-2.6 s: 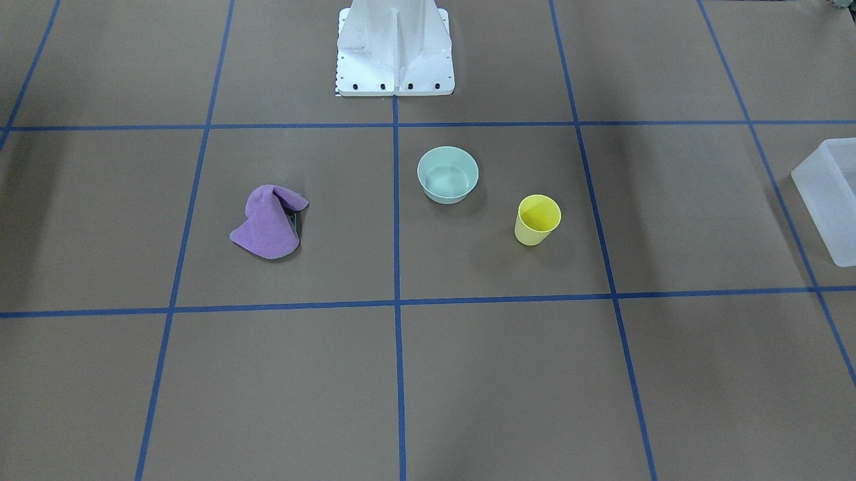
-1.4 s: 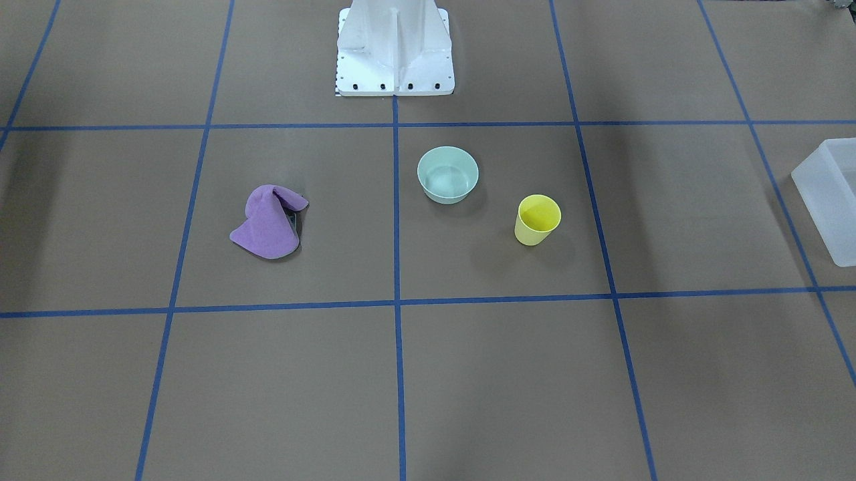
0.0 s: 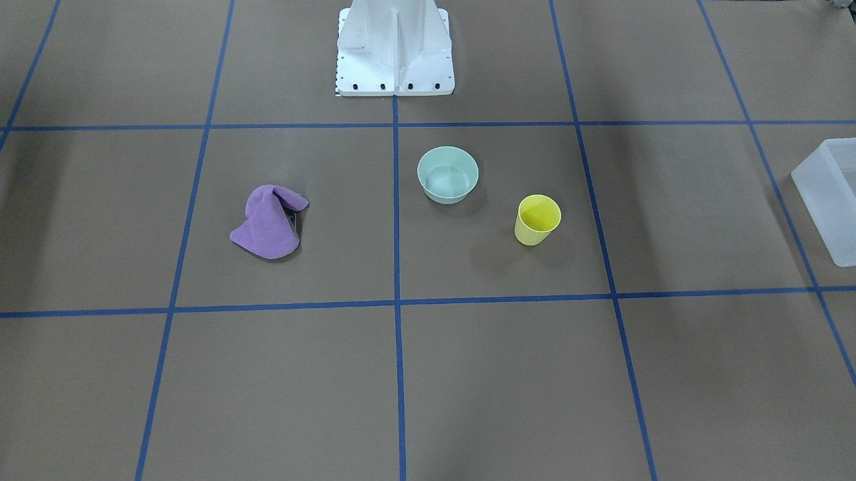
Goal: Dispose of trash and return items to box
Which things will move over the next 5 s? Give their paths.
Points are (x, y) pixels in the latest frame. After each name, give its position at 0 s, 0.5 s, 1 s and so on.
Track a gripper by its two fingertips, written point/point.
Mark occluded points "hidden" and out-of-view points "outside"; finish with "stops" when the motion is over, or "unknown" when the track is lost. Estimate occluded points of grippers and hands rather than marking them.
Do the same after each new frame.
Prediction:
robot's left gripper: outside outside outside outside outside outside (810, 218)/(757, 215) (665, 199)/(620, 203) (600, 200)/(558, 205) (577, 212)/(539, 218) (566, 219)/(537, 224)

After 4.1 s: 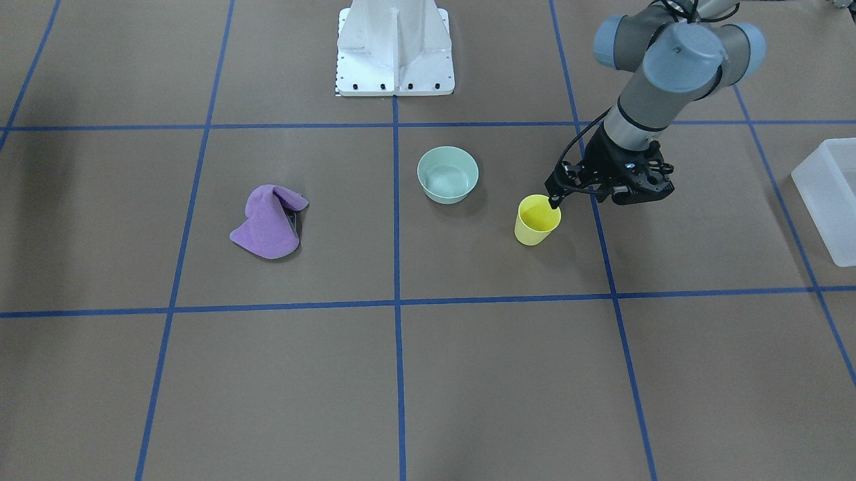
yellow cup: (536, 219) (533, 218) (530, 216) (530, 212) (559, 201) (694, 206) hidden hidden hidden hidden hidden
robot's left gripper: (593, 203)/(551, 209) (576, 213)/(538, 219) (563, 221)/(535, 225) (544, 212)/(543, 213) (580, 184)/(579, 184) (719, 208)/(717, 209) outside outside outside outside outside
robot's right gripper: outside outside outside outside outside outside (133, 211)/(79, 216) (209, 205)/(155, 210) (226, 204)/(173, 209) stops

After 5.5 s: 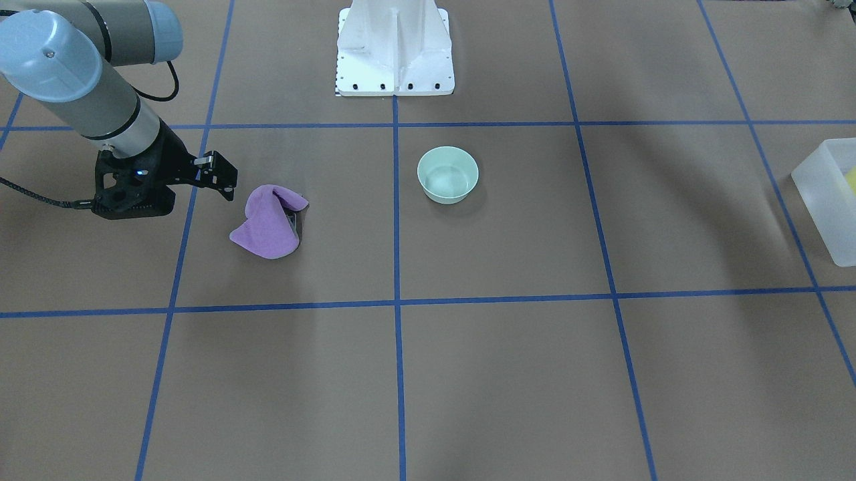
purple cloth: (270, 222) (270, 222) (270, 222) (270, 222) (270, 222) (270, 222) (272, 223) (247, 234) (210, 249) (173, 264) (132, 264)
robot's left gripper: outside outside outside outside outside outside outside (786, 184)/(741, 192) (631, 188)/(586, 199) (539, 169)/(497, 178) (501, 163)/(463, 171)
robot's right gripper: (232, 206)/(180, 210) (234, 205)/(182, 210) (237, 205)/(186, 210) (249, 208)/(198, 213) (273, 223)/(225, 229) (288, 227)/(244, 232) (303, 214)/(264, 218) (276, 225)/(271, 226) (217, 247)/(215, 247) (135, 257)/(133, 257) (77, 258)/(75, 258)

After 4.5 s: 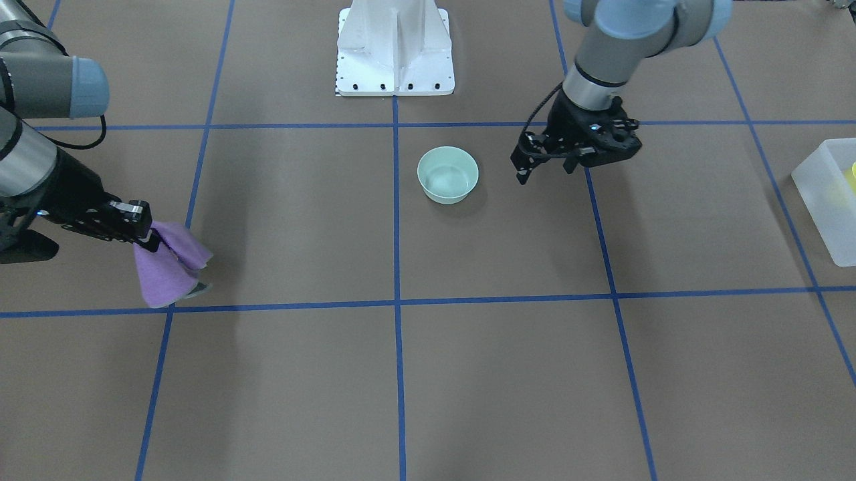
purple cloth: (171, 265) (130, 264) (88, 264) (58, 263) (33, 247) hidden hidden hidden hidden hidden hidden
mint green bowl: (448, 175) (447, 175) (446, 175) (445, 175) (447, 158) (555, 175) (738, 206) (848, 219) hidden hidden hidden
robot's left gripper: (536, 168)/(494, 177) (501, 163)/(462, 171) (486, 171)/(456, 177) (464, 170)/(463, 170) (475, 157)/(475, 157) (578, 185)/(577, 185) (764, 214)/(763, 214) outside outside outside outside
robot's right gripper: (131, 257)/(129, 257) (75, 258)/(73, 258) (56, 258)/(53, 258) (38, 250)/(36, 250) (1, 231)/outside outside outside outside outside outside outside

